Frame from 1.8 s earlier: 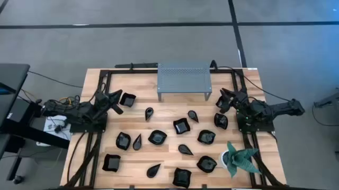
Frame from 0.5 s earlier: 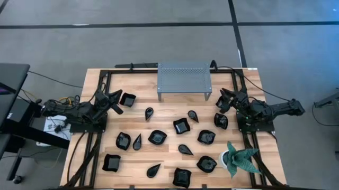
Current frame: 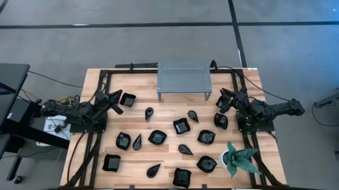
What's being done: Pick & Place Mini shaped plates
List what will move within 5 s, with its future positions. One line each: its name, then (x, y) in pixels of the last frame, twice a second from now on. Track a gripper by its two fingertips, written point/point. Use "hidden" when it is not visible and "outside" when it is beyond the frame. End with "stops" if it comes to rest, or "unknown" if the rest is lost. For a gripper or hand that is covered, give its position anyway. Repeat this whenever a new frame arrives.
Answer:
robot's left gripper: (122, 90)/(123, 91) (122, 90)/(123, 91) (122, 90)/(123, 91) (122, 90)/(123, 91) (122, 90)/(123, 91) (122, 90)/(122, 90) (121, 90)/(122, 91) (125, 80)/(130, 85) (133, 73)/(137, 78) (133, 96)/(134, 101) (132, 101)/(135, 106)
robot's right gripper: (220, 90)/(222, 88) (220, 90)/(222, 88) (220, 90)/(222, 88) (220, 90)/(222, 88) (220, 90)/(222, 88) (221, 88)/(223, 87) (224, 84)/(226, 82) (212, 86)/(214, 82) (194, 84)/(198, 78) (193, 84)/(197, 78) (192, 87)/(196, 81)

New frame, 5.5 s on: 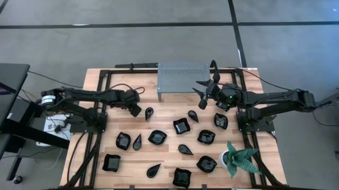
black square mini plate: (128, 100) (128, 100) (131, 100) (148, 89) (162, 80) (165, 76) stops
robot's left gripper: (130, 102)/(134, 106) (130, 104)/(133, 106) (138, 106)/(138, 106) (149, 99)/(149, 99) (161, 87)/(161, 87) (161, 82)/(161, 83) (163, 80)/(163, 82) (169, 98)/(169, 103) (161, 114)/(161, 119) stops
robot's right gripper: (193, 87)/(196, 81) (193, 87)/(196, 82) (193, 88)/(196, 83) (193, 88)/(196, 83) (194, 90)/(196, 85) (194, 91)/(197, 85) (193, 92)/(196, 87) (191, 102)/(192, 96) (189, 133)/(188, 128) (184, 136)/(182, 131) (184, 129)/(184, 128)

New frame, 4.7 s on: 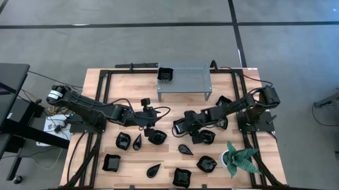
black square mini plate: (182, 126) (180, 125) (173, 128) (173, 129) (169, 105) (166, 81) (165, 69) (165, 70) stops
robot's left gripper: (161, 113)/(161, 117) (162, 117)/(163, 122) (170, 128)/(168, 134) (169, 133)/(168, 137) (169, 136)/(169, 136) (169, 96)/(169, 96) (166, 73)/(166, 73) (166, 74)/(166, 74) (167, 74)/(167, 77) (175, 92)/(176, 99) (172, 97)/(173, 103)
robot's right gripper: (185, 134)/(184, 130) (184, 131)/(184, 130) (178, 134)/(178, 134) (176, 133)/(176, 133) (176, 127)/(175, 124) (195, 102)/(196, 97) (193, 104)/(194, 99) (193, 102)/(194, 98) (193, 102)/(194, 98) (193, 102)/(194, 98) (209, 106)/(211, 103)

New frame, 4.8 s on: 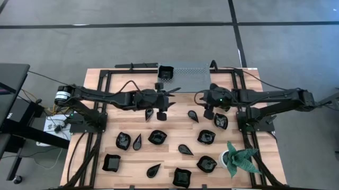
black square mini plate: (224, 103) (224, 103) (224, 103) (224, 104) (223, 104) (205, 114) (186, 125) (178, 127) (175, 126) (175, 123) (172, 104)
robot's left gripper: (175, 96)/(175, 102) (172, 97)/(172, 103) (172, 97)/(172, 103) (172, 97)/(172, 103) (172, 97)/(172, 103) (175, 114)/(174, 119) (175, 122)/(172, 127) (173, 125)/(170, 130) (171, 128)/(170, 130) (171, 130)/(171, 130) (173, 113)/(173, 113)
robot's right gripper: (198, 104)/(199, 100) (218, 109)/(220, 105) (216, 107)/(219, 104) (218, 109)/(221, 106) (220, 110)/(220, 109) (206, 119)/(206, 118) (188, 132)/(188, 132) (184, 135)/(183, 135) (182, 129)/(182, 129) (182, 130)/(180, 127) (201, 121)/(199, 117)

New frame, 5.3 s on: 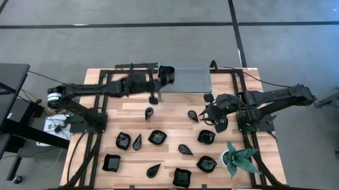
black square mini plate: (167, 78) (164, 69) (164, 66) (166, 69) (166, 71) stops
robot's left gripper: (167, 84)/(167, 84) (164, 77)/(164, 77) (161, 75)/(160, 75) (163, 76)/(163, 76) (164, 76)/(164, 78) (169, 80)/(168, 85) (158, 111)/(157, 116) (151, 131)/(152, 136) (138, 149)/(140, 151) (120, 157)/(123, 158) (116, 162)/(120, 163)
robot's right gripper: (200, 120)/(199, 117) (196, 113)/(195, 110) (196, 110)/(195, 108) (196, 111)/(195, 108) (196, 111)/(195, 108) (196, 112)/(195, 109) (194, 113)/(193, 109) (188, 116)/(187, 110) (185, 115)/(184, 109) (183, 114)/(181, 107) (181, 113)/(179, 106)

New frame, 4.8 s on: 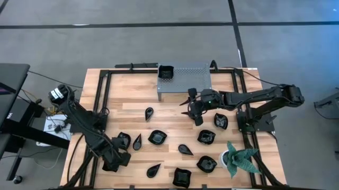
black square mini plate: (111, 163) (115, 164) (118, 166) (148, 138) (161, 89) (165, 69) (165, 67) (165, 69) stops
robot's left gripper: (115, 161)/(118, 162) (117, 161)/(120, 162) (121, 165)/(121, 165) (150, 144)/(150, 144) (160, 95)/(160, 95) (166, 73)/(166, 73) (165, 74)/(165, 74) (164, 72)/(165, 76) (172, 87)/(172, 92) (166, 111)/(166, 115) (164, 130)/(164, 134)
robot's right gripper: (181, 113)/(179, 106) (181, 113)/(179, 106) (181, 113)/(179, 106) (181, 113)/(179, 106) (184, 115)/(183, 108) (186, 115)/(184, 109) (187, 115)/(185, 110) (187, 115)/(185, 110) (187, 115)/(185, 110) (186, 115)/(185, 110) (186, 123)/(185, 118)

